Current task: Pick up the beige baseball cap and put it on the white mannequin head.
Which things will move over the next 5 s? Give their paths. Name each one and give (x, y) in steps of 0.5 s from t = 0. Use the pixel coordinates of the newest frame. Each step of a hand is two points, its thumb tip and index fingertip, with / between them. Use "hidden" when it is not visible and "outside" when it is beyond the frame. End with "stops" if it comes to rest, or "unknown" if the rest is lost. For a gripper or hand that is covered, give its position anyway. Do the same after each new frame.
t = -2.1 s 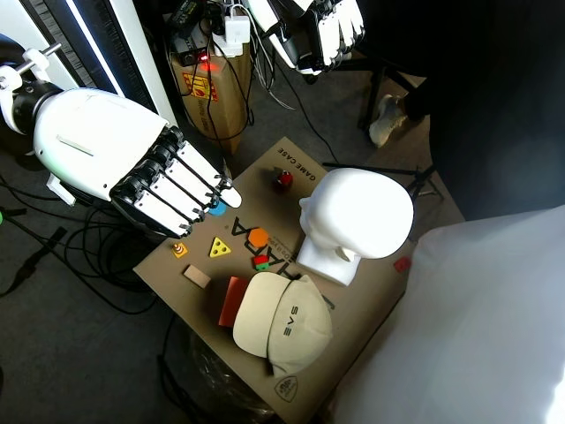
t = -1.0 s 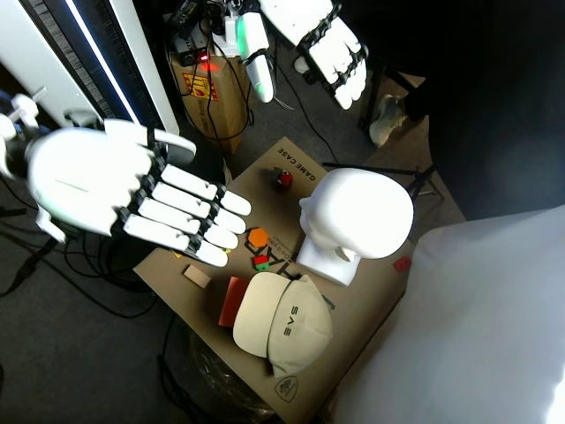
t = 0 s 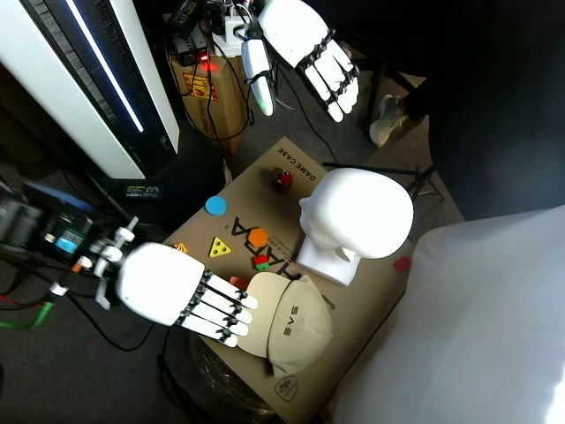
beige baseball cap: (283, 323) (283, 323) (283, 323) (283, 323) (283, 323) (283, 323) (284, 323) (281, 322) (281, 321) (322, 325) (388, 332)
left robot hand: (217, 291)/(255, 305) (231, 306)/(260, 321) (243, 310)/(267, 323) (254, 313)/(276, 323) (260, 313)/(282, 322) (265, 313)/(288, 321) (270, 314)/(293, 322) (272, 317)/(287, 325) (279, 318)/(296, 320) (307, 303)/(333, 301) (345, 279)/(379, 275)
right robot hand: (267, 113)/(338, 119) (272, 122)/(341, 130) (275, 131)/(341, 139) (279, 132)/(343, 140) (281, 132)/(345, 138) (283, 132)/(347, 137) (287, 133)/(351, 137) (304, 138)/(365, 140) (319, 140)/(377, 140) (322, 138)/(379, 137) (318, 133)/(377, 133)

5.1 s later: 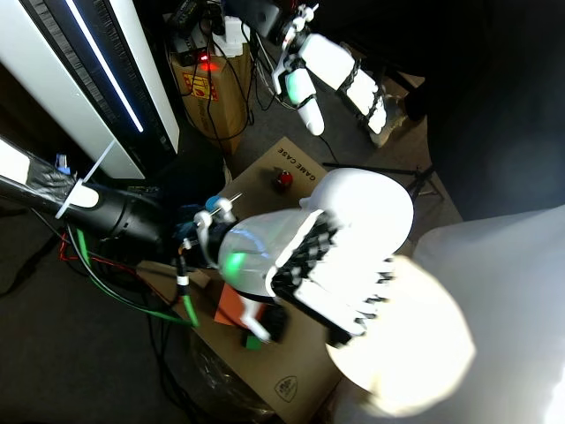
beige baseball cap: (402, 334) (488, 247) (459, 222) (430, 196) (406, 185) (391, 195) (372, 205) (361, 207) (354, 208) (350, 209) (346, 209)
left robot hand: (353, 274)/(388, 269) (450, 181)/(494, 146) (410, 166)/(445, 132) (370, 152)/(397, 119) (342, 151)/(363, 119) (331, 170)/(351, 141) (309, 184)/(329, 162) (308, 187)/(327, 166) (300, 190)/(319, 167) (294, 193)/(313, 169) (288, 194)/(312, 177)
right robot hand: (318, 132)/(376, 132) (320, 120)/(371, 110) (309, 111)/(365, 109) (297, 101)/(359, 108) (293, 98)/(355, 109) (301, 104)/(357, 110) (303, 110)/(358, 114) (304, 111)/(358, 117) (306, 120)/(360, 125) (308, 126)/(362, 131) (312, 132)/(367, 137)

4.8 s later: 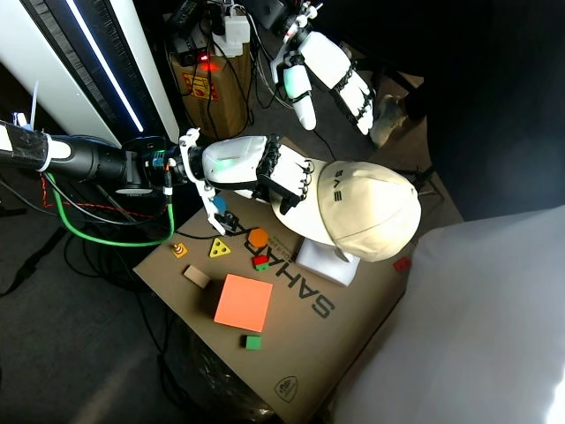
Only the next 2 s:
left robot hand: (292, 194)/(312, 170) (281, 194)/(312, 187) (249, 186)/(297, 180) (248, 216)/(286, 230) (235, 221)/(256, 216)
right robot hand: (310, 127)/(365, 132) (314, 140)/(370, 145) (320, 144)/(378, 149) (339, 141)/(404, 139) (332, 127)/(393, 125)

